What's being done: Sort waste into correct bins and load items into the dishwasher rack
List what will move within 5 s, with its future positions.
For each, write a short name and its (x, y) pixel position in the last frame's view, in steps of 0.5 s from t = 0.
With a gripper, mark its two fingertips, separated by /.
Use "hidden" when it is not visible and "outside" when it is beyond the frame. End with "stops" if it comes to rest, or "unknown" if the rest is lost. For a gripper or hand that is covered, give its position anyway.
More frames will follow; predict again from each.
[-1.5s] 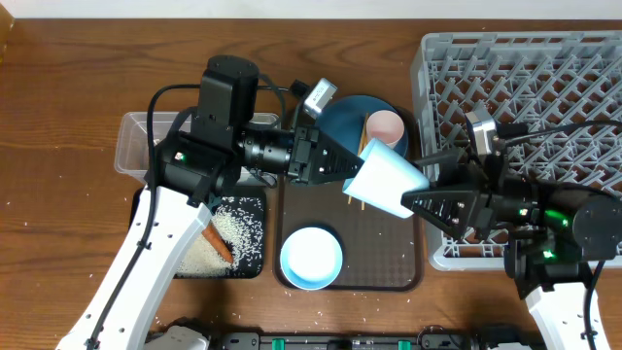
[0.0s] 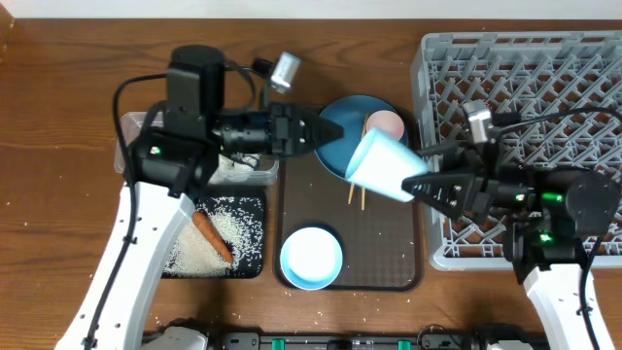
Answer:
light blue cup: (385, 165) (424, 123) (463, 80) (478, 84) (477, 120) (476, 155) (461, 177) (458, 183) stops
robot's left gripper: (336, 132)/(340, 130) (327, 127)/(331, 125) (327, 127)/(331, 125) (325, 125)/(330, 124) (290, 134)/(299, 131) (272, 143)/(283, 139) (271, 144)/(283, 140) (290, 137)/(302, 135) (359, 115)/(386, 115) (356, 131)/(375, 130) (367, 131)/(373, 131)
robot's right gripper: (405, 181)/(400, 162) (458, 137)/(456, 129) (480, 93)/(479, 96) (508, 52)/(514, 65) (478, 125)/(501, 135) (475, 159)/(503, 164) (455, 171)/(502, 178) (464, 163)/(514, 170) (462, 184)/(513, 193) stops

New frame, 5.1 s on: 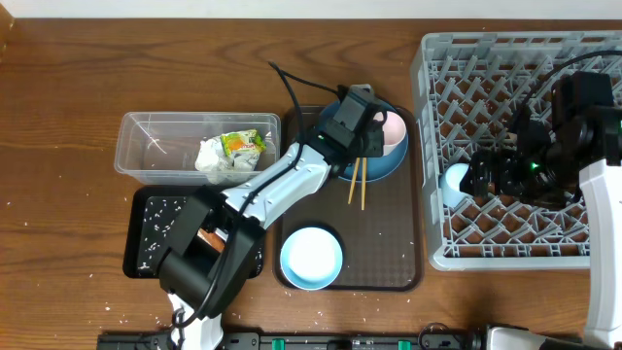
pink cup: (388, 132) (375, 123) (362, 113) (361, 116) (378, 136) (377, 135) (376, 135) (376, 130) (401, 116) (444, 106) (457, 110)
robot's left gripper: (369, 132)/(375, 132) (372, 132)/(373, 132) (335, 98)/(336, 97) (342, 131)/(342, 130) (350, 135)/(351, 134) (350, 134)/(351, 134) (350, 134)/(351, 134) (344, 131)/(348, 129) (289, 120)/(296, 115) (267, 148)/(278, 144) (265, 150)/(276, 147)
robot's right gripper: (461, 186)/(513, 195) (461, 185)/(513, 195) (433, 182)/(468, 176) (419, 171)/(424, 140) (405, 174)/(403, 136) (398, 171)/(392, 134) (396, 161)/(392, 137) (394, 156)/(393, 132) (405, 132)/(422, 122) (454, 114)/(483, 113) (453, 120)/(480, 120)

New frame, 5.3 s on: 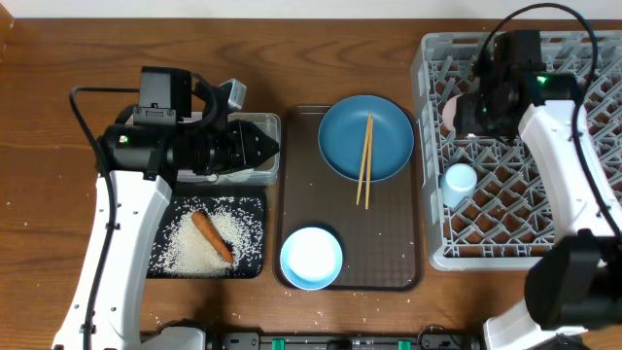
pink cup: (460, 114) (451, 136) (451, 136) hidden (451, 136) stops
wooden chopstick: (369, 162) (369, 162) (369, 162) (369, 162) (369, 162) (369, 162) (370, 162) (374, 162) (376, 143) (470, 110) (488, 129)
robot's left gripper: (265, 150)/(276, 148) (264, 151)/(275, 148) (212, 150)/(233, 145) (183, 157)/(230, 145) stops
robot's right gripper: (456, 122)/(483, 123) (449, 122)/(499, 123) (420, 133)/(456, 133) (372, 156)/(386, 157) (371, 162)/(380, 163) (364, 161)/(373, 163) (368, 162)/(376, 163) (371, 166)/(372, 166) (376, 143)/(376, 143) (475, 114)/(475, 114) (508, 122)/(515, 121)

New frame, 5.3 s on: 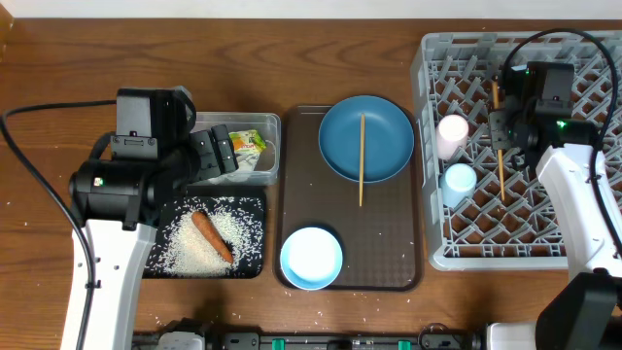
wooden chopstick: (499, 141) (496, 156) hidden (496, 156) stops
wooden chopstick: (362, 159) (362, 159) (362, 159) (362, 159) (363, 147) (450, 119) (474, 146) (473, 161) stops
robot's right gripper: (499, 122)/(522, 118) (434, 129)/(455, 131) (366, 132)/(392, 132) (347, 156)/(368, 155) (357, 141)/(357, 141) (445, 107)/(445, 107) (488, 121)/(499, 120) (484, 123)/(495, 121) (427, 138)/(440, 138) (322, 206)/(335, 199) (284, 288)/(295, 274)

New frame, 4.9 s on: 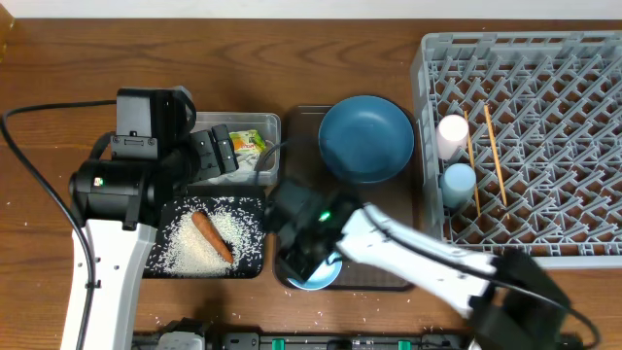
light blue bowl: (311, 258) (311, 260) (321, 247) (403, 147) (481, 66) (505, 49) (493, 66) (512, 75) (523, 80) stops
robot's right gripper: (284, 276)/(296, 263) (293, 287)/(294, 286) (302, 268)/(302, 268) (384, 148)/(384, 148) (491, 62)/(491, 62) (498, 55)/(498, 55) (496, 66)/(496, 66) (516, 85)/(516, 88) (541, 92)/(544, 101) (556, 60)/(572, 65) (528, 43)/(555, 45)

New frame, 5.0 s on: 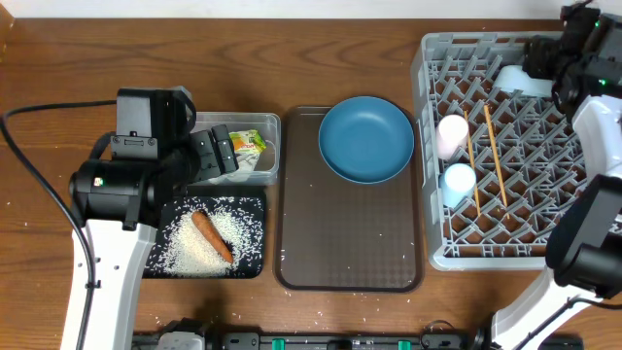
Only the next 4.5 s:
light blue bowl: (523, 82) (511, 96) stops
dark blue plate: (366, 138) (366, 138) (366, 138) (366, 138) (367, 140) (393, 144) (426, 149) (466, 160) (492, 152) (502, 143)
robot's right gripper: (528, 43)/(555, 45) (506, 84)/(524, 88) (485, 84)/(507, 85) (359, 138)/(381, 128) (331, 189)/(349, 176) (340, 185)/(340, 185) (341, 174)/(341, 174) (453, 176)/(453, 176) (494, 154)/(494, 154) (502, 141)/(502, 141)

